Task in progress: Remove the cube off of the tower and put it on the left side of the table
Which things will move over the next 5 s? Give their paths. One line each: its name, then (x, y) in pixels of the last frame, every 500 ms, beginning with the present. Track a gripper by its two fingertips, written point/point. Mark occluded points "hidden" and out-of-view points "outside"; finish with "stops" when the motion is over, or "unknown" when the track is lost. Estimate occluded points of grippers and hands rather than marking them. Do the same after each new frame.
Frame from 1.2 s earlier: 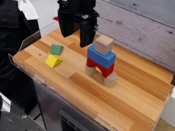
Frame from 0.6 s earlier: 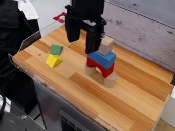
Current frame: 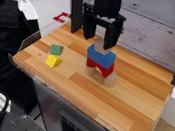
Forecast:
wooden cube: (104, 45) (104, 45) (104, 45) (104, 45) (104, 45) (92, 32) (78, 23) (69, 27) (65, 38) (63, 44) (63, 47)
green triangular block: (56, 50) (56, 50) (56, 50) (56, 50) (56, 50) (56, 50) (56, 50) (56, 50) (56, 50) (51, 53) (46, 56)
yellow triangular block: (54, 61) (54, 61) (54, 61) (54, 61) (54, 61) (54, 61) (54, 61) (54, 61) (54, 61) (51, 65) (48, 68)
black robot gripper: (90, 37)/(108, 48) (91, 34)/(109, 43) (93, 36)/(109, 44) (94, 38)/(108, 46) (96, 40)/(108, 47) (84, 28)/(96, 34) (70, 20)/(82, 24) (61, 24)/(71, 28) (58, 35)/(68, 37) (56, 42)/(66, 44) (55, 45)/(65, 48)

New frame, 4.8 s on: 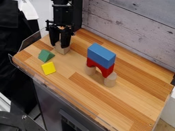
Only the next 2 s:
black robot gripper: (55, 45)/(65, 48) (54, 41)/(65, 44) (48, 24)/(64, 29) (57, 19)/(73, 25) (74, 19)/(89, 25)

